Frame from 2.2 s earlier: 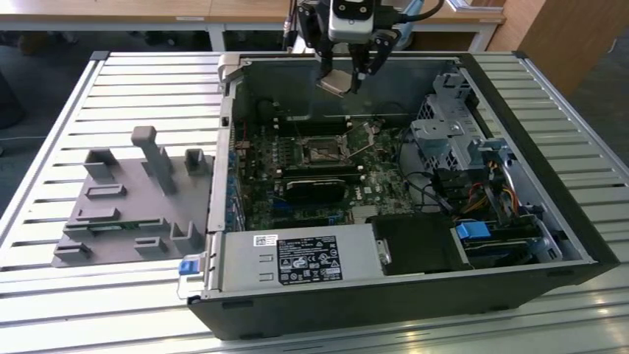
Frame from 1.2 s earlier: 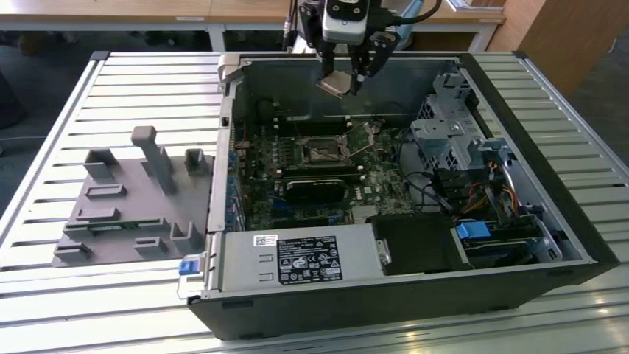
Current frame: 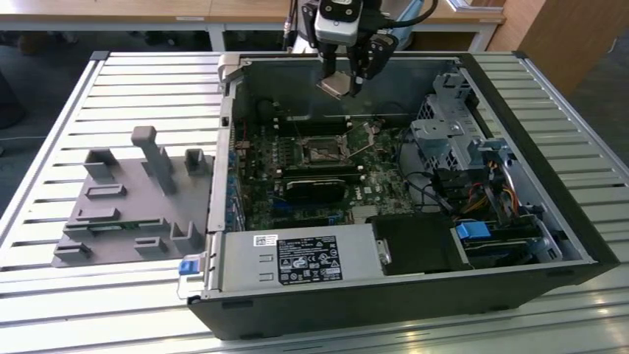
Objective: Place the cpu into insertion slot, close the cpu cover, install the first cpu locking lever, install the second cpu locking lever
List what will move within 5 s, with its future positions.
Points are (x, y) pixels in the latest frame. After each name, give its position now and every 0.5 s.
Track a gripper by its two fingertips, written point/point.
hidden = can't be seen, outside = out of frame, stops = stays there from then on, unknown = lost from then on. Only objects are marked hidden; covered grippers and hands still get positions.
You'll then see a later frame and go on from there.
gripper: (355, 114)/(331, 101) (355, 115)/(332, 101) (355, 116)/(333, 101) (355, 118)/(334, 102) (354, 119)/(335, 103) (354, 121)/(336, 103) (353, 122)/(337, 104) (353, 123)/(337, 105) stops

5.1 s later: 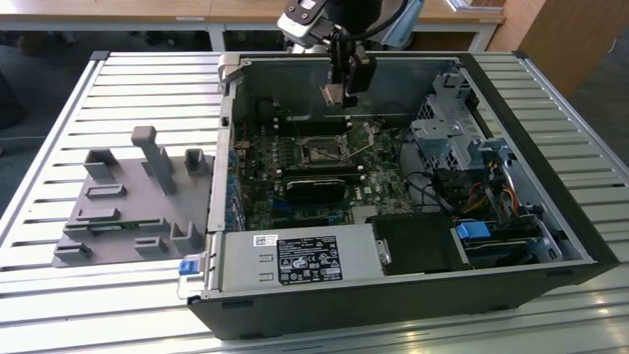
silver CPU chip: (334, 94) (334, 95) (333, 96) (332, 99) (330, 101) (328, 103) (328, 105) (328, 108) (328, 110) stops
gripper: (351, 127)/(340, 107) (350, 128)/(341, 108) (349, 129)/(341, 109) (346, 132)/(338, 111) (344, 135)/(337, 114) (342, 137)/(335, 117) (344, 138)/(337, 118) (344, 140)/(336, 120) (342, 141)/(336, 122) stops

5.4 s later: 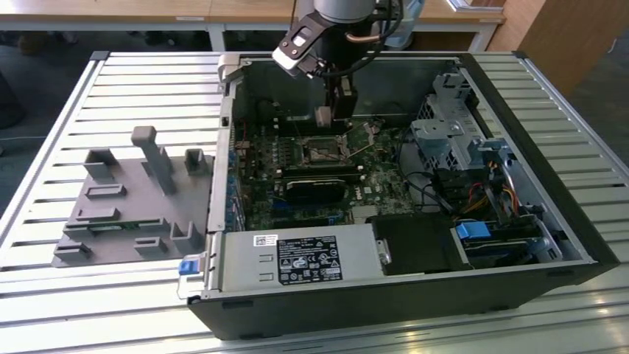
silver CPU chip: (327, 116) (327, 118) (327, 120) (327, 121) (326, 123) (326, 125) (325, 126) (325, 127) stops
gripper: (341, 147)/(335, 128) (340, 150)/(334, 131) (340, 152)/(334, 133) (340, 153)/(334, 134) (339, 154)/(333, 135) (339, 156)/(333, 137) (339, 156)/(333, 138) (338, 157)/(333, 139) stops

